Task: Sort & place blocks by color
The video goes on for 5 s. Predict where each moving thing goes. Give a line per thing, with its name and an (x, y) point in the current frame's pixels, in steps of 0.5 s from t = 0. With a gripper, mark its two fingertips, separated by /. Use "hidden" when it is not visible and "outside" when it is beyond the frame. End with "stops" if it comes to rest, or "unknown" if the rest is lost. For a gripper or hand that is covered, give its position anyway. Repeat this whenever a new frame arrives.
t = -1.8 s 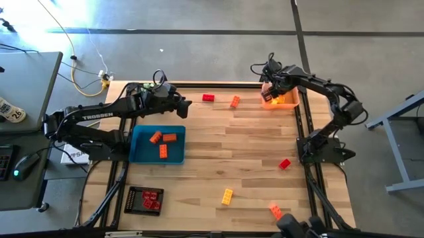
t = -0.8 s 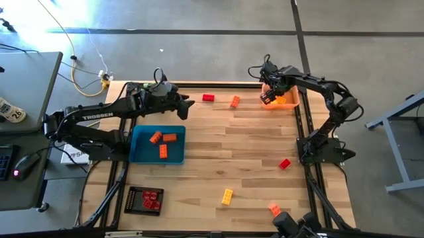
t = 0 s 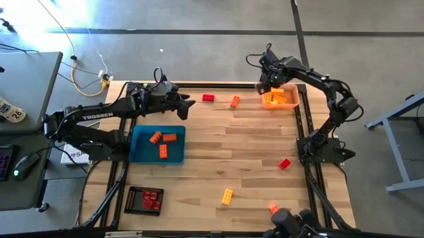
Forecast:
robot's left gripper: (190, 97)/(195, 101) (190, 95)/(195, 102) (193, 99)/(197, 108) (195, 103)/(197, 113) (192, 101)/(194, 112) (187, 103)/(189, 113) stops
robot's right gripper: (265, 89)/(273, 85) (255, 83)/(262, 79) (246, 90)/(254, 86) (237, 106)/(245, 103) (232, 119)/(240, 116) (250, 134)/(259, 130) (263, 148)/(272, 145) (279, 161)/(284, 153) (284, 165)/(284, 156) (287, 173)/(283, 164) (289, 169)/(285, 160)

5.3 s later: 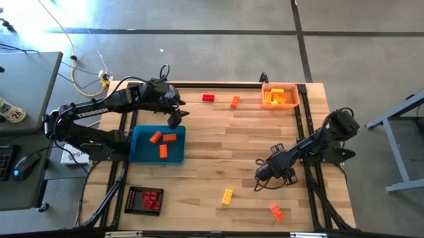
red block: hidden hidden hidden hidden hidden (207, 134) (203, 131) (200, 129) stops
robot's left gripper: (186, 104)/(189, 113) (186, 104)/(189, 113) (186, 104)/(189, 113) (188, 108)/(190, 117) (195, 115)/(194, 126) (197, 123)/(195, 134) (200, 127)/(196, 138) (202, 124)/(198, 135) (205, 123)/(202, 134) stops
robot's right gripper: (288, 169)/(284, 161) (288, 171)/(286, 165) (272, 175)/(272, 170) (238, 160)/(240, 156) (215, 146)/(218, 141) (202, 140)/(204, 135) (197, 138)/(198, 134) (195, 135)/(196, 130) stops

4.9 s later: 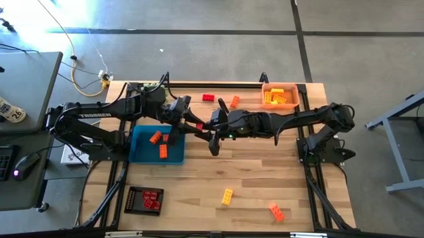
red block: (199, 128) (199, 129) (198, 130) (195, 132) (191, 136) (185, 144) hidden hidden hidden hidden (137, 204)
robot's left gripper: (205, 126)/(203, 131) (205, 126)/(203, 132) (203, 127)/(202, 132) (200, 126)/(199, 131) (196, 133)/(195, 138) (189, 142)/(189, 147) (176, 156)/(176, 161) (155, 175)/(157, 180) (142, 193)/(143, 198) (142, 193)/(145, 200) (144, 193)/(147, 200)
robot's right gripper: (195, 133)/(197, 127) (196, 134)/(198, 125) (197, 135)/(200, 126) (198, 137)/(201, 127) (201, 137)/(204, 127) (206, 132)/(208, 120) (214, 138)/(216, 127) (217, 133)/(218, 122) (218, 124)/(220, 114) (220, 123)/(222, 113) (222, 124)/(224, 113)

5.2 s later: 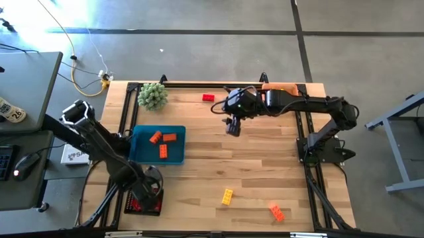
orange block: hidden hidden hidden (235, 102) (235, 102) (235, 102) (235, 102) (236, 102) (233, 103) (228, 104) (222, 106)
robot's left gripper: (147, 190)/(150, 197) (167, 159)/(171, 165) (182, 125)/(186, 131) (188, 103)/(192, 109) (184, 93)/(188, 99) (184, 94)/(188, 100) (185, 95)/(189, 101) (185, 94)/(188, 101) (185, 94)/(189, 100) (185, 94)/(189, 100) (183, 91)/(189, 98)
robot's right gripper: (222, 120)/(225, 110) (226, 100)/(232, 93) (228, 76)/(237, 74) (228, 76)/(236, 76) (227, 90)/(235, 90) (229, 96)/(237, 96) (230, 100)/(238, 102) (231, 105)/(238, 106) (232, 107)/(236, 106) (225, 109)/(229, 107) (222, 111)/(224, 108)

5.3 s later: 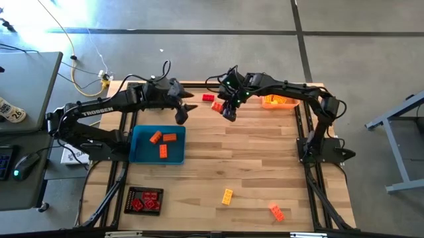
orange block: (218, 107) (212, 106) (205, 106) (200, 105) (199, 103) (197, 106) (184, 123) (170, 136) hidden hidden (177, 145)
robot's left gripper: (194, 96)/(197, 106) (198, 103)/(200, 113) (199, 102)/(201, 112) (202, 100)/(204, 110) (201, 99)/(203, 106) (201, 102)/(202, 107) (187, 120)/(188, 125) (166, 135)/(166, 140) (165, 142)/(165, 146) (168, 143)/(168, 149) (169, 142)/(168, 149)
robot's right gripper: (221, 113)/(222, 109) (213, 114)/(213, 110) (207, 116)/(207, 111) (202, 112)/(201, 107) (201, 111)/(200, 106) (201, 110)/(201, 101) (201, 109)/(201, 100) (202, 107)/(202, 98) (202, 107)/(202, 98) (203, 108)/(203, 99) (207, 112)/(208, 103)

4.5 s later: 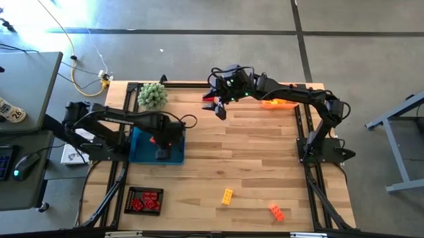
robot's left gripper: (168, 143)/(168, 149) (169, 142)/(168, 149) (171, 135)/(171, 142) (177, 112)/(178, 120) (186, 95)/(189, 102) (187, 95)/(190, 101) (186, 103)/(188, 110) (188, 109)/(190, 116) stops
robot's right gripper: (203, 108)/(203, 99) (207, 112)/(208, 103) (208, 105)/(210, 96) (218, 118)/(221, 110) (219, 135)/(226, 131) (224, 160)/(232, 156) (241, 183)/(249, 176) (259, 197)/(266, 188) (267, 203)/(275, 196) (271, 212)/(279, 206) (273, 215)/(282, 209)

